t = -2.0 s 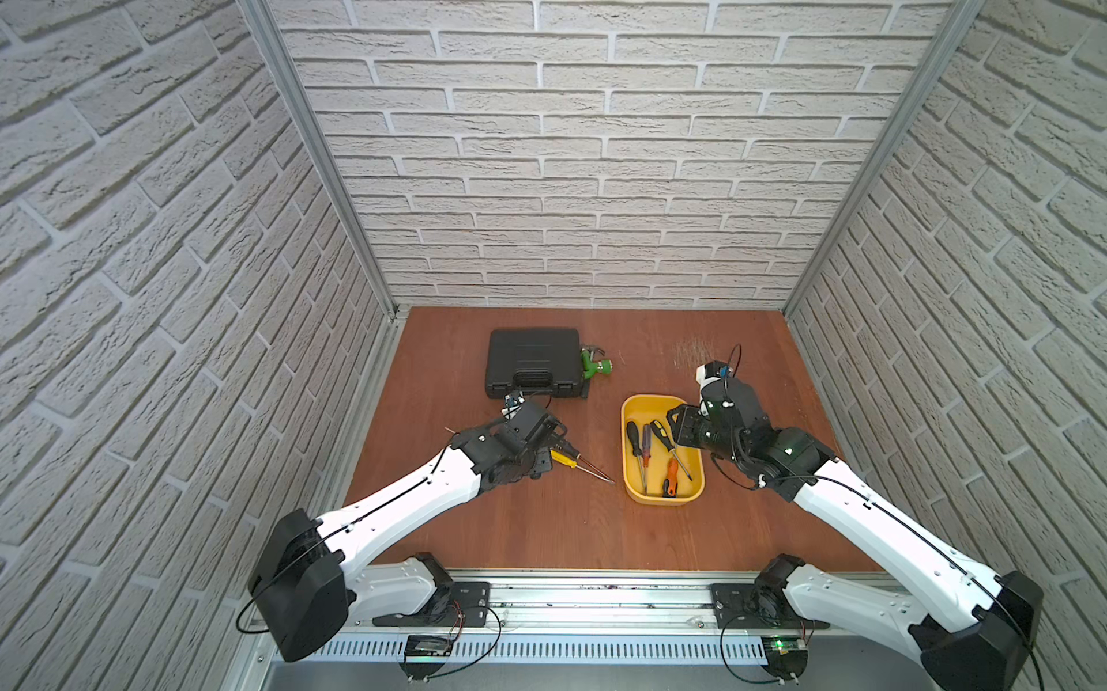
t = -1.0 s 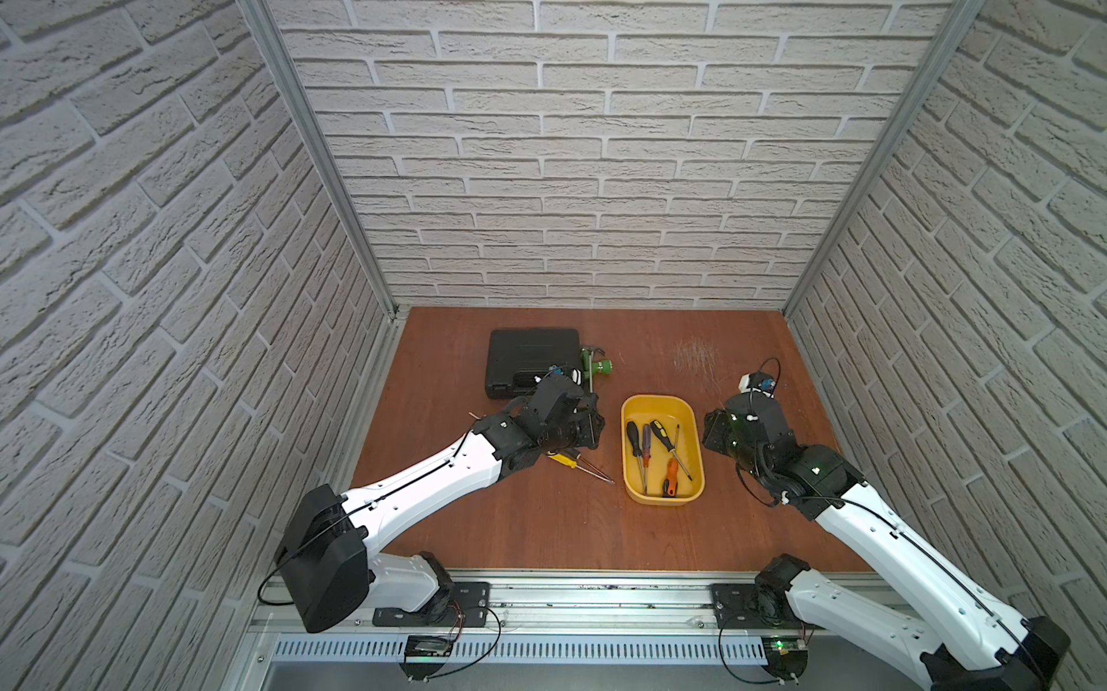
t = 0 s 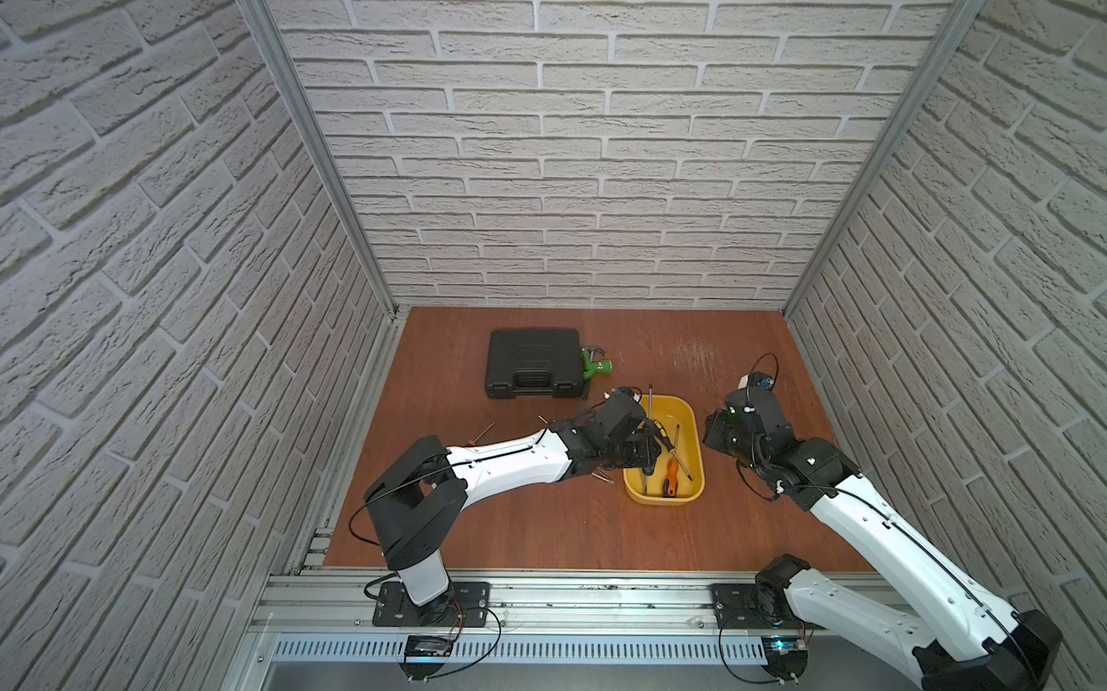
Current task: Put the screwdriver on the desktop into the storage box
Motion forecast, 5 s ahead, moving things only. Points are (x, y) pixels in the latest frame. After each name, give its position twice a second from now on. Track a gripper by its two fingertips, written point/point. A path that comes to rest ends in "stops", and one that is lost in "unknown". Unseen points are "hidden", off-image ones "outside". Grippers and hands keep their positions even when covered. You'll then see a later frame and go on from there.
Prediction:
teal-handled screwdriver: (649, 435) (649, 439) (649, 441) (649, 442) (652, 453) (657, 465) stops
robot's left gripper: (646, 452)/(661, 451) (647, 456)/(662, 454) (647, 457)/(661, 455) (647, 459)/(661, 457) (645, 459)/(663, 457) (638, 443)/(657, 443) (529, 411)/(551, 407) (495, 446)/(515, 438) stops
robot's right gripper: (708, 419)/(723, 426) (709, 421)/(725, 427) (710, 422)/(726, 428) (710, 423)/(725, 429) (710, 422)/(726, 429) (707, 423)/(723, 429) (657, 420)/(670, 424) (582, 432)/(593, 431) (575, 450)/(586, 448) (577, 458)/(586, 456) (576, 467)/(584, 465)

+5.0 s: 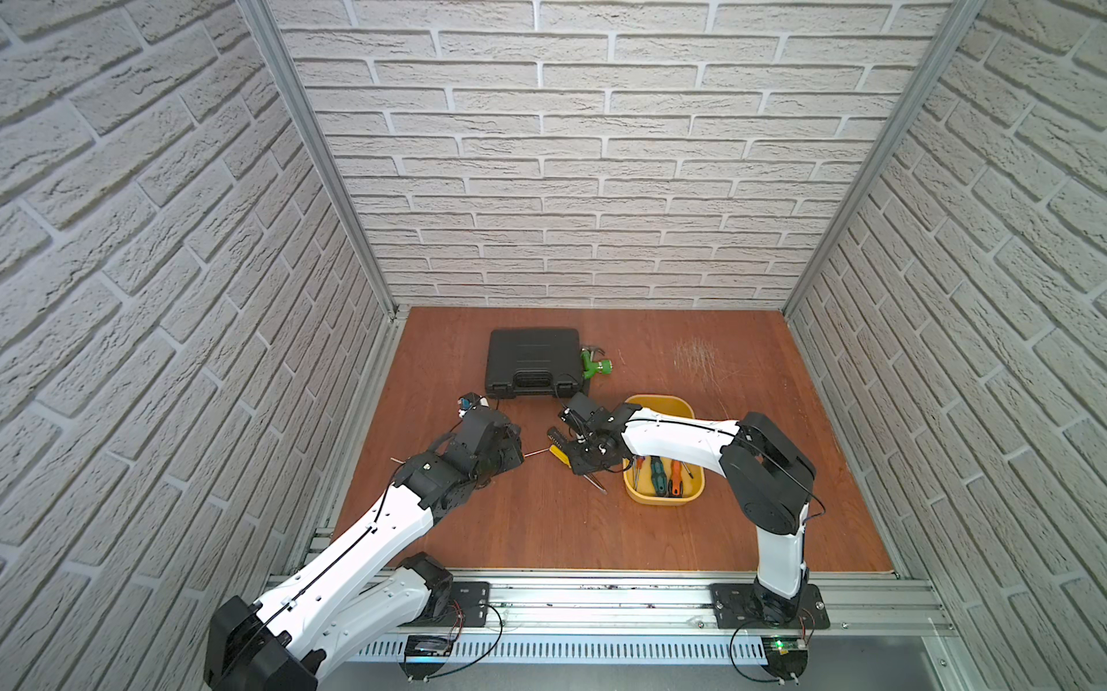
black screwdriver with yellow dots: (574, 453) (576, 455) (577, 457) (578, 458) (581, 460) (597, 447) (653, 418) (677, 433) (676, 441) stops
robot's left gripper: (501, 449)/(520, 441) (502, 450)/(521, 442) (502, 451)/(521, 443) (502, 450)/(521, 442) (502, 451)/(521, 443) (505, 455)/(524, 447) (511, 455)/(529, 447) (516, 457)/(534, 450) stops
robot's right gripper: (576, 467)/(584, 465) (570, 463)/(580, 460) (567, 457)/(577, 454) (568, 458)/(578, 456) (574, 461)/(581, 459) (588, 447)/(597, 445) (643, 414)/(652, 414) (675, 430)/(683, 432) (671, 435)/(680, 436) (665, 445)/(678, 445) (661, 437)/(677, 438)

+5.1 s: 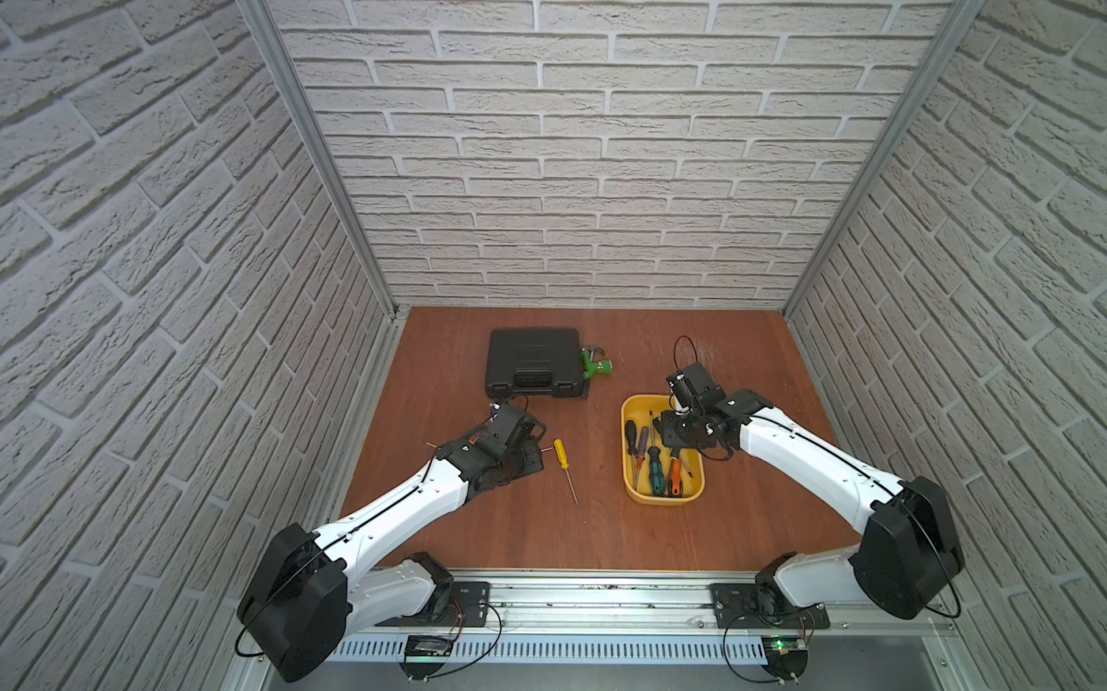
robot's left gripper: (523, 461)/(541, 455) (523, 462)/(542, 455) (500, 459)/(520, 451) (491, 465)/(512, 456) (489, 470)/(509, 462) (488, 472)/(509, 463) (489, 475)/(509, 466) (489, 474)/(510, 465) (488, 470)/(510, 459) (497, 456)/(516, 446) (499, 466)/(518, 456)
robot's right gripper: (662, 435)/(677, 436) (648, 439)/(662, 438) (599, 448)/(616, 445) (567, 454)/(583, 450) (558, 457)/(572, 453) (559, 466)/(571, 463) (560, 467)/(570, 464) (558, 465)/(566, 462) (561, 467)/(569, 464) (574, 470)/(581, 469) (571, 471)/(578, 469)

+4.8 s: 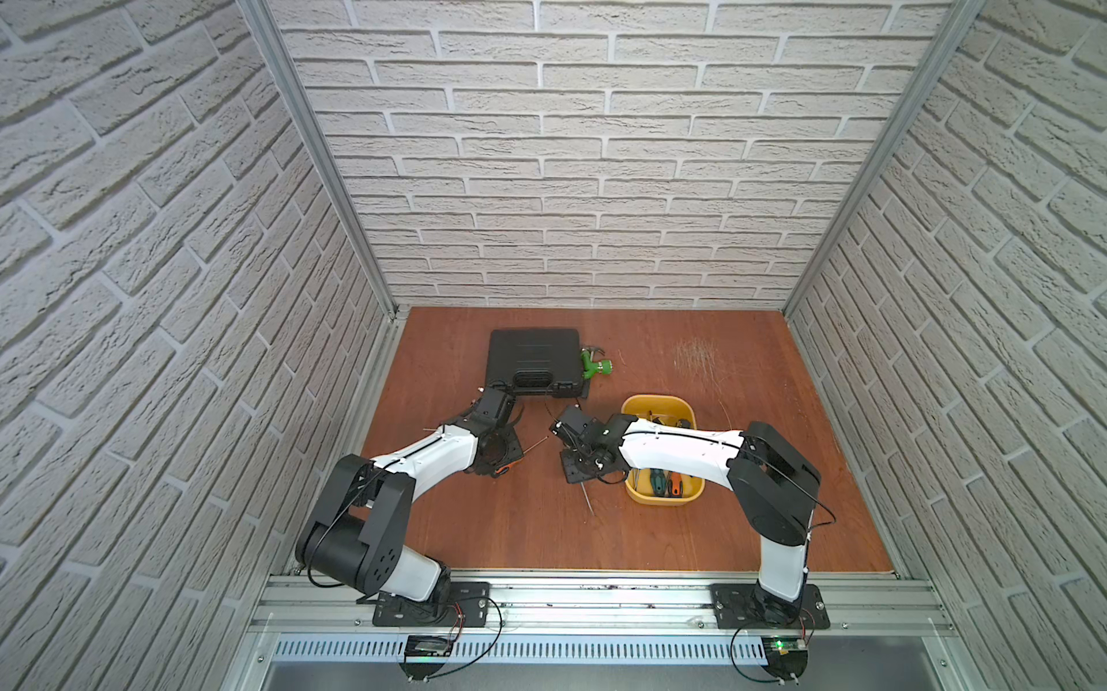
yellow-handled screwdriver: (581, 479) (580, 479) (571, 477) (564, 474) (564, 472) (577, 446) (633, 422) (678, 418) (677, 432) (675, 437) (669, 439)
robot's right gripper: (572, 471)/(579, 469) (570, 471)/(578, 470) (566, 476)/(573, 474) (553, 468)/(561, 467) (555, 466)/(562, 464) (564, 440)/(572, 438) (630, 412)/(638, 412) (673, 406)/(681, 407) (667, 428)/(675, 429) (661, 437)/(669, 437) (656, 436)/(663, 437)

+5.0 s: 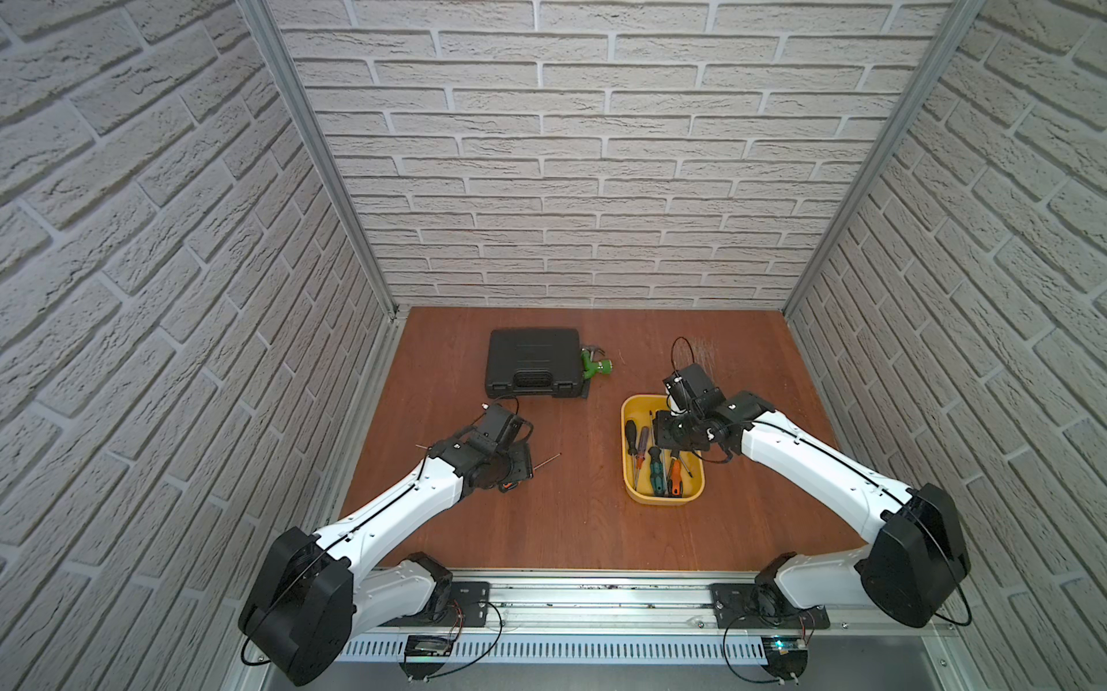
yellow-handled screwdriver: (669, 439) (664, 442) (660, 444) (658, 444) (647, 448) (637, 454) stops
orange-handled screwdriver: (528, 473) (528, 473) (528, 473) (524, 471) (521, 468) (519, 467) (519, 466) (519, 466) (518, 463) (517, 457) (526, 436)

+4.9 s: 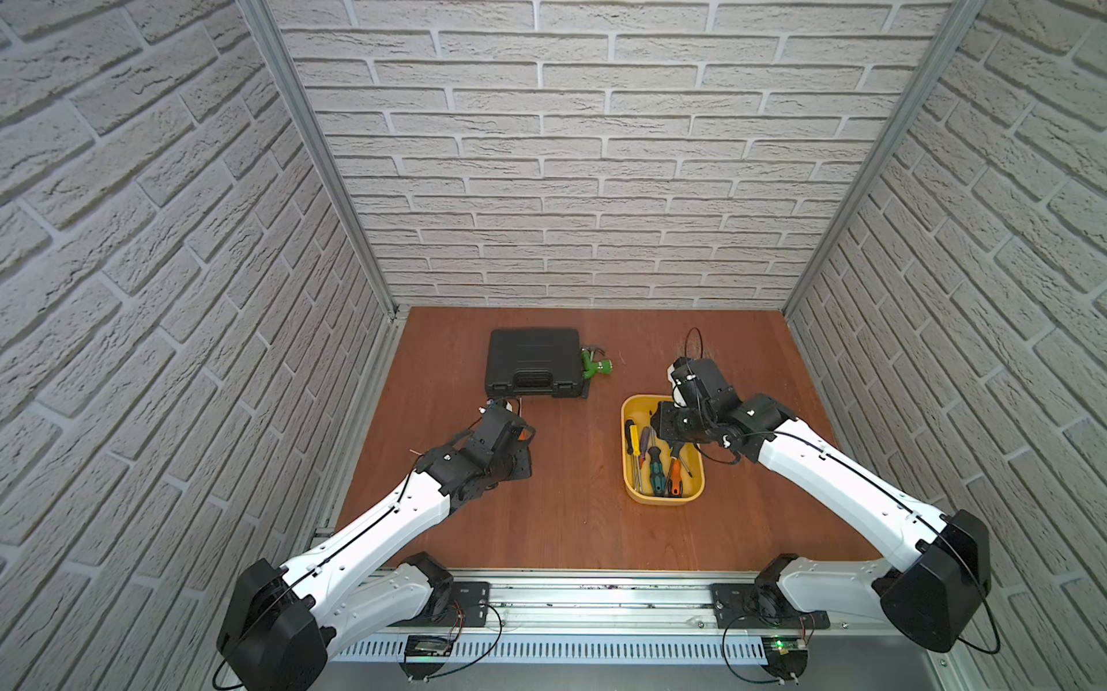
orange-handled screwdriver: (522, 439) (547, 415) (581, 412) (607, 413) (629, 413) (636, 411) (634, 411) (651, 414) (664, 422) stops
robot's left gripper: (516, 457)/(528, 456) (543, 439)/(553, 438) (579, 435)/(589, 435) (606, 438)/(615, 439) (625, 434)/(634, 434) (631, 435)/(640, 436) (627, 437)/(636, 438) (597, 433)/(633, 441) (427, 423)/(472, 402) (425, 470)/(463, 443) (440, 476)/(470, 449)
robot's right gripper: (651, 422)/(663, 423) (646, 416)/(657, 418) (643, 413)/(654, 414) (634, 419)/(645, 420) (630, 419)/(644, 422) (627, 417)/(638, 419) (625, 418)/(631, 419) (642, 420)/(649, 422) (660, 425)/(668, 426) stops

